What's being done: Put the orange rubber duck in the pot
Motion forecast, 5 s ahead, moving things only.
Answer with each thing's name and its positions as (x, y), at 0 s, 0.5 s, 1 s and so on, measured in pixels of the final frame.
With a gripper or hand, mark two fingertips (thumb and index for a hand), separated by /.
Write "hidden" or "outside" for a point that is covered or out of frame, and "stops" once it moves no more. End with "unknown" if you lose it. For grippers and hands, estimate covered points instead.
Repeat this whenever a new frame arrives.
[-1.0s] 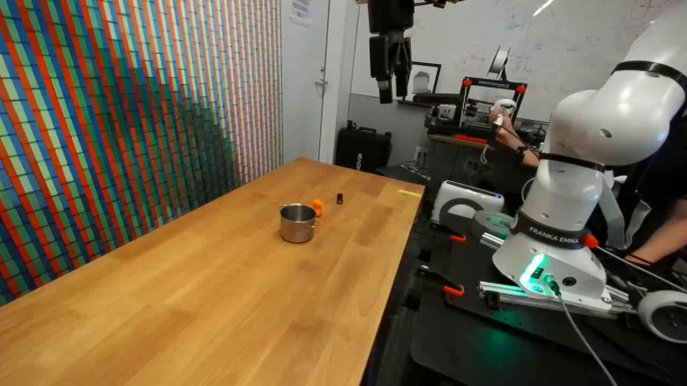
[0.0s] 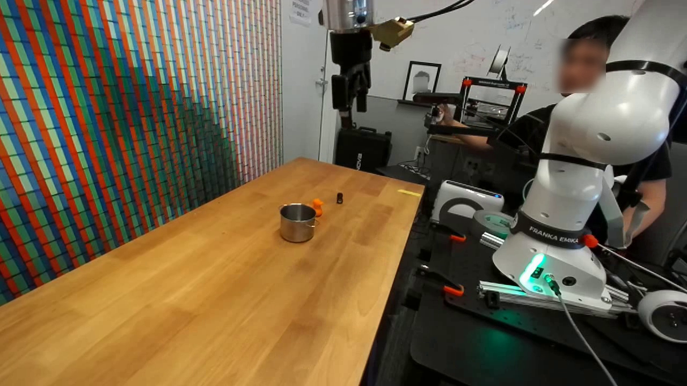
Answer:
orange rubber duck: (317, 208) (317, 208) (317, 208) (317, 208) (317, 208) (318, 206) (313, 199) (306, 199) (299, 199) (297, 210) (295, 227)
operator's hand: (442, 106)/(433, 110) (431, 126)/(422, 129) (423, 143)/(414, 146) (422, 157)/(412, 160) (422, 160)/(414, 163) (428, 153)/(418, 156) (435, 137)/(425, 140) (430, 140)/(420, 144) (424, 144)/(414, 148) (420, 136)/(412, 140) (433, 116)/(424, 119)
gripper: (361, 111)/(347, 126) (335, 130)/(320, 146) (331, 164)/(317, 180) (327, 190)/(314, 207) (324, 201)/(313, 215) (323, 210)/(316, 218) (317, 199)/(309, 207) (311, 184)/(301, 190) (305, 205)/(295, 213) (304, 212)/(294, 221) (298, 190)/(278, 204)

